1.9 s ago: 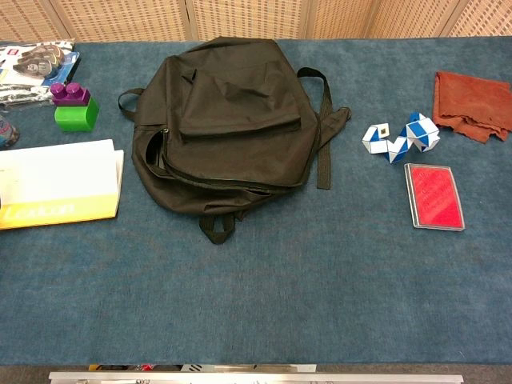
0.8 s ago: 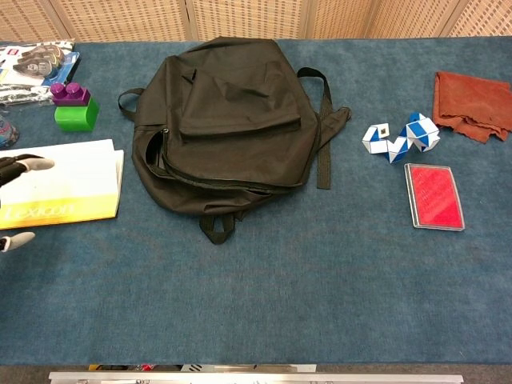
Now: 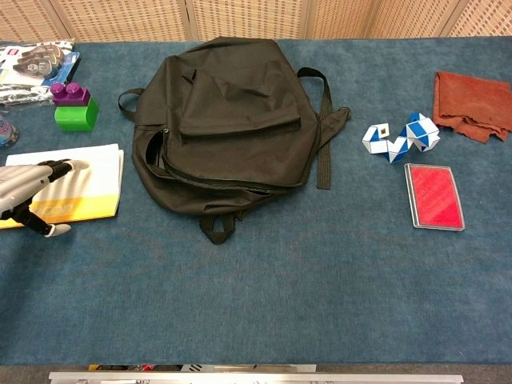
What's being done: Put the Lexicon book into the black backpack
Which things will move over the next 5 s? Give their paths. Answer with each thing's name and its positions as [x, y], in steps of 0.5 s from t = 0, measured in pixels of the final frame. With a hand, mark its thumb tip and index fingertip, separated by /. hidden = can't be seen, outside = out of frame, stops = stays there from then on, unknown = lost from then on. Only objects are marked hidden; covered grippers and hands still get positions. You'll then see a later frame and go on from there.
white and yellow Lexicon book: [58, 186] [61, 187] [62, 184] [57, 169] [54, 154] [48, 158] [46, 150] [47, 147] [48, 142] [51, 139] [57, 142]
left robot hand: [70, 227]/[87, 165] [73, 223]/[88, 163] [78, 221]/[90, 161] [75, 198]/[84, 155] [61, 175]/[70, 162] [50, 184]/[53, 172] [45, 169]/[43, 160] [34, 157]/[29, 148] [16, 147]/[13, 135] [9, 142]/[7, 129] [17, 146]/[13, 132]
right robot hand: outside outside outside outside outside outside outside outside outside [395, 175]/[359, 110] [315, 188]/[283, 135]

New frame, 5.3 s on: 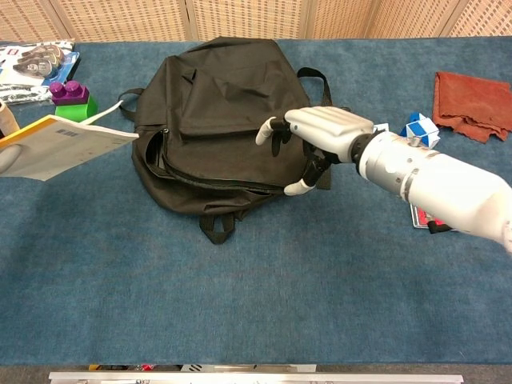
white and yellow Lexicon book: [59, 144] [57, 146] [59, 147] [59, 146] [64, 143] [94, 139] [143, 131] [176, 129] [196, 130] [210, 134] [217, 140]
black backpack: [226, 130] [226, 130] [226, 130] [226, 130] [226, 130] [225, 129] [224, 126] [223, 123] [224, 121] [224, 118] [225, 115]
left robot hand: [20, 147]/[15, 134] [16, 149]/[12, 136] [18, 149]/[14, 136] [19, 148]/[14, 135] [25, 145]/[20, 133] [57, 141]/[53, 128] [103, 133]/[101, 120] [138, 131]/[136, 118] [164, 131]/[161, 120] [182, 133]/[180, 122] [197, 144]/[195, 133]
right robot hand: [285, 190]/[258, 143] [255, 196]/[229, 152] [259, 181]/[238, 142] [255, 154]/[241, 132] [248, 113]/[240, 101] [236, 71]/[232, 57] [225, 45]/[225, 29] [222, 34]/[223, 18] [221, 28]/[222, 13] [221, 23]/[223, 8] [222, 19]/[224, 4]

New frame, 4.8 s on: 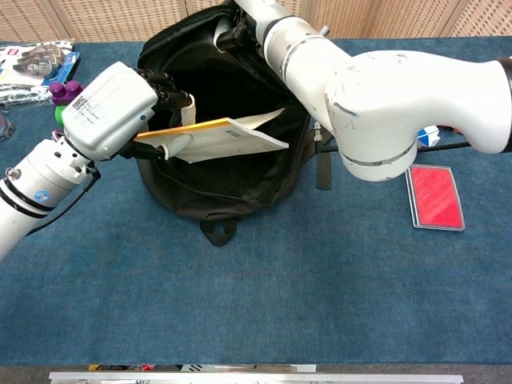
white and yellow Lexicon book: [214, 137] [220, 145] [215, 139] [212, 136] [219, 137] [216, 136] [211, 133] [208, 131] [204, 140] [204, 143] [203, 145]
black backpack: [225, 116] [224, 114] [221, 115] [218, 117] [215, 117] [215, 116] [216, 117] [216, 117] [217, 118] [217, 122] [218, 131]
left robot hand: [190, 137]/[189, 126] [206, 155]/[204, 145] [215, 158]/[213, 149] [219, 156]/[217, 148] [228, 159]/[226, 150] [226, 161]/[225, 151] [218, 149]/[219, 139] [206, 152]/[211, 139] [190, 162]/[202, 141] [135, 169]/[152, 136] [87, 171]/[104, 126]
right robot hand: [222, 20]/[224, 6] [221, 17]/[224, 3] [219, 13]/[224, 1] [216, 12]/[221, 0] [210, 13]/[216, 1] [215, 10]/[220, 0] [217, 12]/[221, 0] [220, 13]/[224, 0] [221, 15]/[225, 1] [225, 25]/[228, 9] [215, 59]/[220, 17]

